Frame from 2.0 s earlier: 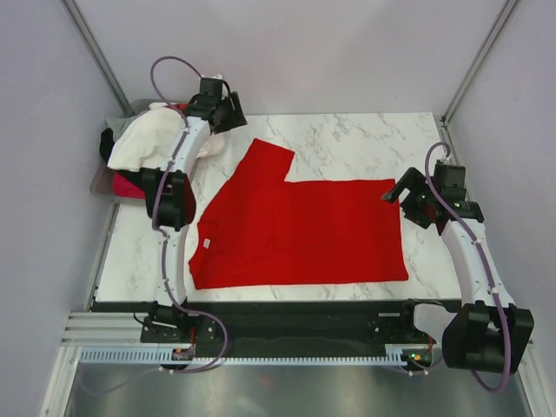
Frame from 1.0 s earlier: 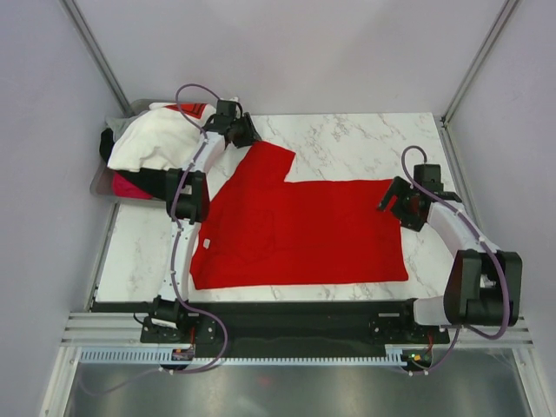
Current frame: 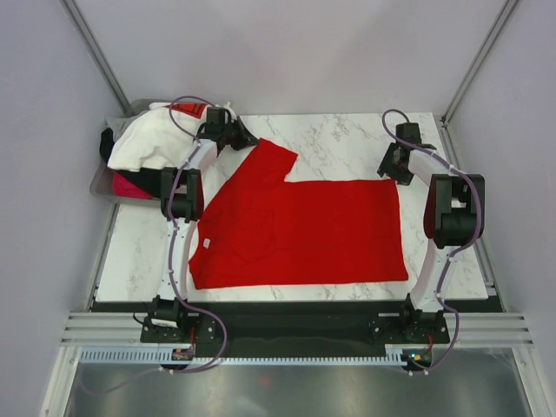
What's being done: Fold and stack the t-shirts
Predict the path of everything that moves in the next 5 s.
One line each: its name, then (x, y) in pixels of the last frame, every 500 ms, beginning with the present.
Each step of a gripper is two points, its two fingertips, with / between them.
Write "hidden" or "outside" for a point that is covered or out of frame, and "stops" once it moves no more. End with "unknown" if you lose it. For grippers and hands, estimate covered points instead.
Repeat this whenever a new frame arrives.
red t-shirt: (293, 227) (293, 227) (293, 227) (296, 233) (298, 244) (298, 246) (298, 246) (289, 237) (288, 230) (288, 229) (293, 222)
robot's left gripper: (260, 143)/(260, 143) (260, 143)/(260, 143) (254, 151)/(254, 151) (234, 170)/(234, 170) (217, 212)/(217, 212) (201, 240)/(211, 232) (228, 252)/(238, 245) (266, 203)/(274, 197) (282, 152)/(301, 145) (214, 220)/(236, 217) (209, 231)/(231, 231)
robot's right gripper: (385, 176)/(399, 182) (391, 180)/(394, 181) (390, 178)/(390, 178) (391, 195)/(391, 195) (403, 212)/(403, 212) (392, 214)/(415, 230) (350, 222)/(372, 231) (289, 273)/(311, 278) (260, 256)/(289, 256) (277, 189)/(304, 192) (287, 180)/(312, 180)

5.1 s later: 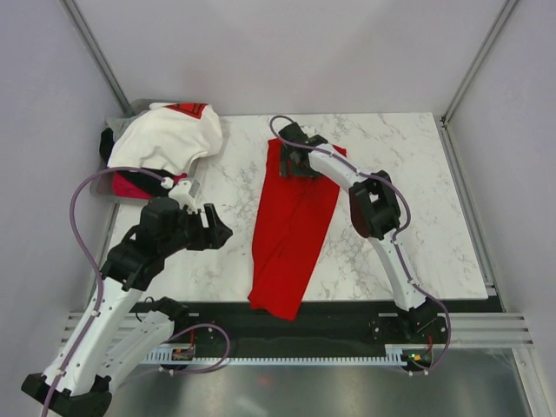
red t-shirt: (294, 221) (312, 189) (308, 197) (308, 197) (308, 197) (309, 200) (309, 204) (309, 204) (309, 204) (307, 208) (304, 214)
robot's left gripper: (209, 231)/(231, 231) (208, 228)/(230, 229) (226, 237)/(245, 234) (258, 237)/(272, 232) (286, 231)/(286, 231) (283, 206)/(289, 205) (254, 260)/(272, 257) (272, 284)/(285, 282) (282, 280)/(285, 279) (285, 281)/(285, 281) (281, 286)/(281, 286)
robot's right gripper: (292, 176)/(316, 177) (298, 153)/(319, 145) (320, 160)/(348, 159) (334, 256)/(356, 259) (330, 268)/(337, 270) (349, 263)/(349, 263) (343, 267)/(366, 271) (349, 273)/(366, 277) (354, 277)/(356, 278) (352, 281)/(352, 281) (353, 272)/(353, 272)

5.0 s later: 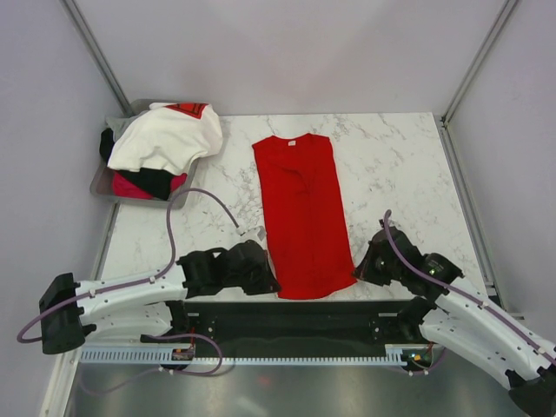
red t-shirt: (304, 215) (302, 203) (300, 190) (300, 190) (300, 190) (300, 190) (300, 190) (300, 190) (300, 192) (303, 203) (301, 216)
robot's left gripper: (280, 288)/(280, 288) (272, 239)/(272, 239) (264, 206)/(264, 206) (265, 200)/(267, 200) (244, 175)/(261, 166) (246, 247)/(263, 242) (259, 252)/(273, 247) (265, 248)/(272, 245) (271, 243)/(271, 243) (270, 252)/(270, 252) (259, 271)/(259, 271)
robot's right gripper: (353, 274)/(353, 274) (347, 230)/(347, 230) (340, 189)/(340, 189) (336, 190)/(336, 190) (344, 161)/(362, 166) (343, 237)/(359, 239) (342, 236)/(351, 239) (343, 235)/(344, 236) (341, 235)/(341, 235) (349, 249)/(349, 249) (357, 263)/(357, 263)

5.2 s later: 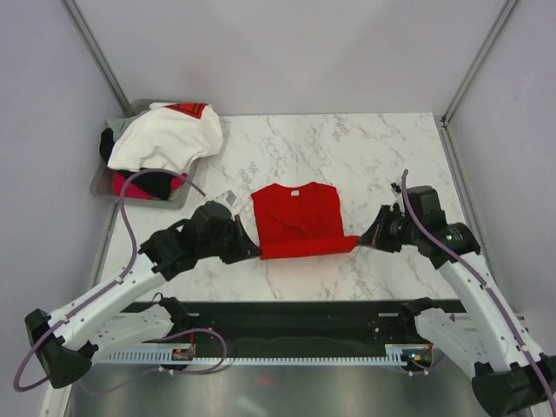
red t-shirt: (300, 221) (301, 219) (299, 216) (299, 215) (299, 214) (300, 214) (305, 210) (320, 197) (334, 185) (375, 154) (399, 138)
robot's left gripper: (260, 252)/(260, 252) (254, 215)/(254, 215) (254, 200)/(254, 200) (246, 189)/(258, 183) (255, 189)/(275, 183) (252, 237)/(271, 232) (227, 246)/(247, 244) (200, 242)/(226, 240) (183, 239)/(208, 235) stops
robot's right gripper: (358, 242)/(358, 242) (350, 204)/(350, 204) (340, 187)/(340, 187) (328, 169)/(345, 174) (320, 177)/(339, 182) (328, 236)/(345, 241) (330, 196)/(355, 200) (326, 201)/(343, 203) (348, 183)/(348, 183) (407, 143)/(407, 143) (426, 110)/(445, 111)

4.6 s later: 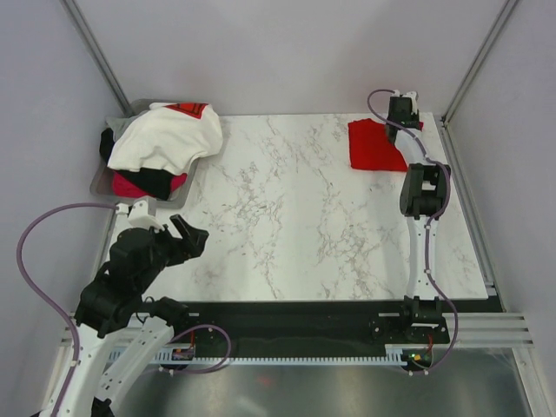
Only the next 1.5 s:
red t-shirt: (387, 145) (403, 136) stops
robot's right gripper: (418, 137)/(418, 137) (432, 107)/(453, 111) (405, 83)/(434, 92) (306, 221)/(332, 220)

